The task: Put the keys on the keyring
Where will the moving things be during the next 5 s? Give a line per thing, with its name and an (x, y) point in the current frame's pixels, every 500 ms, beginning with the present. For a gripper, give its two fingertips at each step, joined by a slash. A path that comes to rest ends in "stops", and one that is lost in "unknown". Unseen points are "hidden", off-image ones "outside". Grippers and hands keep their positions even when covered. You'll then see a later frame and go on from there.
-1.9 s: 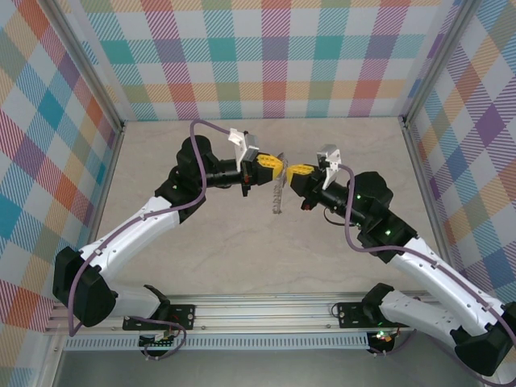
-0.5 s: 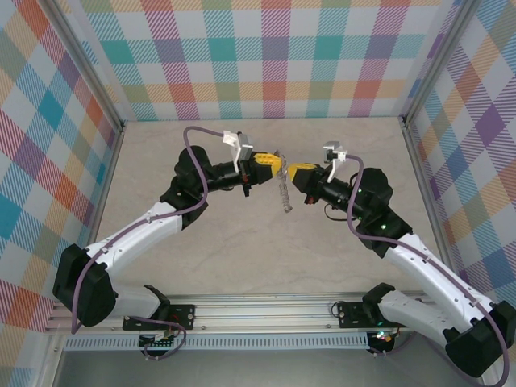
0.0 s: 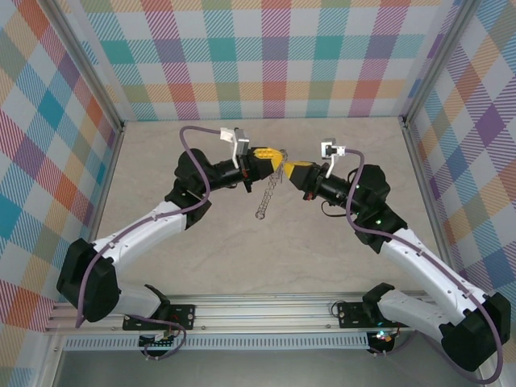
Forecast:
large metal keyring: (272, 185) (280, 181) (284, 176) (285, 170) (288, 167) (287, 169) (285, 170) stops
purple-headed key: (281, 173) (287, 167) (290, 164) (290, 161) (292, 159) (291, 159) (291, 160) (289, 159) (289, 161) stops
robot's left gripper: (282, 156)/(282, 156) (284, 152)/(284, 152) (289, 149)/(289, 149) (285, 143)/(285, 143) stops
robot's right gripper: (285, 166)/(285, 166) (306, 166)/(309, 163) (302, 158)/(307, 157) (301, 150)/(306, 149) (293, 152)/(295, 151) (291, 153)/(291, 153) (306, 151)/(310, 150) (296, 145)/(299, 145) (290, 143)/(291, 142) stops

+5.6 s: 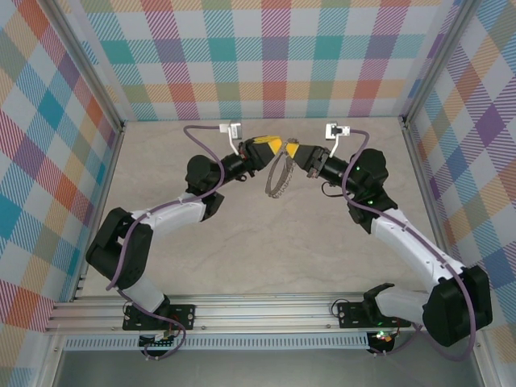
large metal keyring: (280, 170) (282, 175) (283, 179) (284, 183) (283, 180) (282, 179) (283, 178) (286, 176) stops
purple-headed key: (289, 164) (289, 168) (290, 173) (290, 176) (290, 174) (288, 172) (290, 170) (292, 168) stops
robot's left gripper: (278, 138)/(279, 140) (265, 137)/(268, 145) (276, 147)/(278, 151) (279, 151)/(280, 155) (280, 154)/(281, 157) (284, 157)/(285, 159) (285, 157)/(285, 157) (289, 154)/(289, 154) stops
robot's right gripper: (288, 146)/(288, 146) (292, 151)/(292, 151) (288, 161)/(288, 161) (288, 161)/(288, 161) (289, 158)/(289, 158) (288, 157)/(288, 157) (288, 157)/(288, 157) (308, 151)/(315, 152) (300, 161)/(313, 164) (293, 171)/(306, 171) (285, 172)/(297, 172)

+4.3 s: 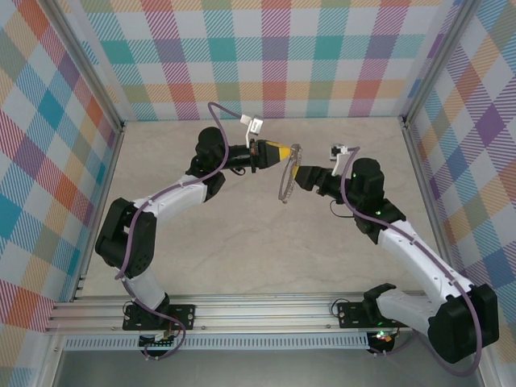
robot's right gripper: (295, 169)/(307, 170) (289, 173)/(301, 173) (287, 167)/(296, 167) (290, 169)/(290, 169) (284, 171)/(285, 171) (277, 173)/(285, 171) (288, 183)/(311, 176) (330, 173)/(361, 180) (352, 173)/(383, 186) (327, 166)/(355, 176) (306, 143)/(317, 151)

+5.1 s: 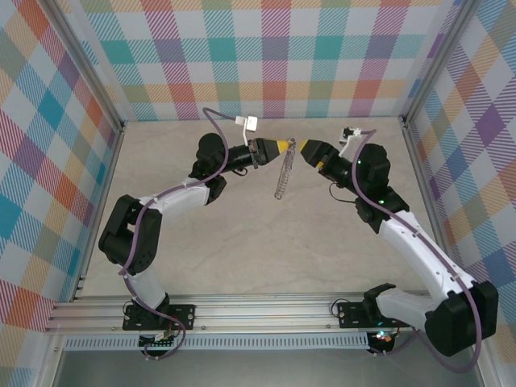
large metal keyring: (285, 168) (281, 166) (284, 168) (289, 168) (287, 168) (283, 168) (280, 172) (280, 177) stops
purple-headed key: (289, 160) (289, 158) (289, 161) (290, 161) (290, 162) (288, 162) (290, 165) (287, 171) stops
robot's left gripper: (287, 144)/(287, 144) (285, 141)/(285, 141) (286, 142)/(286, 142) (286, 142)/(286, 142) (286, 142)/(286, 142) (286, 142)/(286, 142) (270, 136)/(272, 136) (271, 143)/(273, 145) (275, 147)/(276, 149) (283, 151)/(283, 153) (284, 153)/(284, 154)
robot's right gripper: (301, 144)/(310, 151) (293, 143)/(297, 147) (290, 144)/(294, 148) (289, 144)/(292, 147) (289, 144)/(290, 146) (289, 145)/(289, 145) (292, 148)/(292, 148) (286, 158)/(287, 159) stops

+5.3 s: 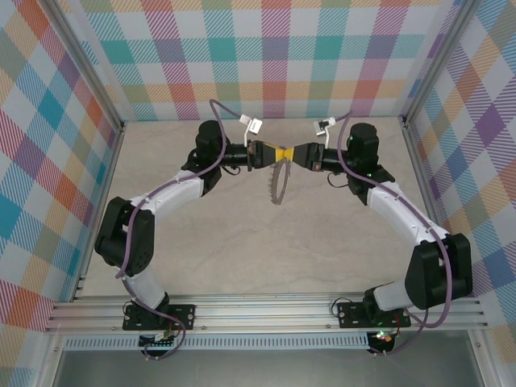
robot's right gripper: (286, 153)/(288, 154) (306, 151)/(316, 155) (299, 168)/(312, 170) (289, 170)/(302, 171) (291, 165)/(292, 165) (288, 169)/(288, 169) (277, 180)/(279, 180) (302, 173)/(311, 172) (294, 153)/(299, 155) (292, 145)/(296, 147) (290, 145)/(293, 147)

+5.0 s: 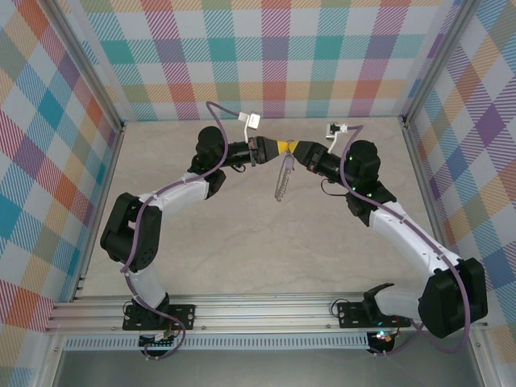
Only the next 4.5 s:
large metal keyring: (285, 171) (285, 170) (286, 169) (286, 168) (285, 167) (280, 178) (280, 177) (277, 182) stops
purple-headed key: (289, 164) (290, 163) (291, 162) (292, 161) (293, 161) (288, 167) (284, 169) stops
robot's left gripper: (288, 146)/(288, 146) (288, 145)/(288, 145) (288, 143)/(288, 143) (288, 144)/(288, 144) (280, 144)/(282, 147) (274, 148)/(276, 151) (275, 148)/(277, 151) (276, 150)/(277, 152) (279, 154)/(279, 155) (280, 155)/(280, 155)
robot's right gripper: (290, 145)/(294, 147) (291, 146)/(292, 147) (290, 144)/(291, 145) (293, 144)/(293, 144) (297, 143)/(297, 143) (290, 151)/(290, 151) (284, 156)/(284, 156) stops

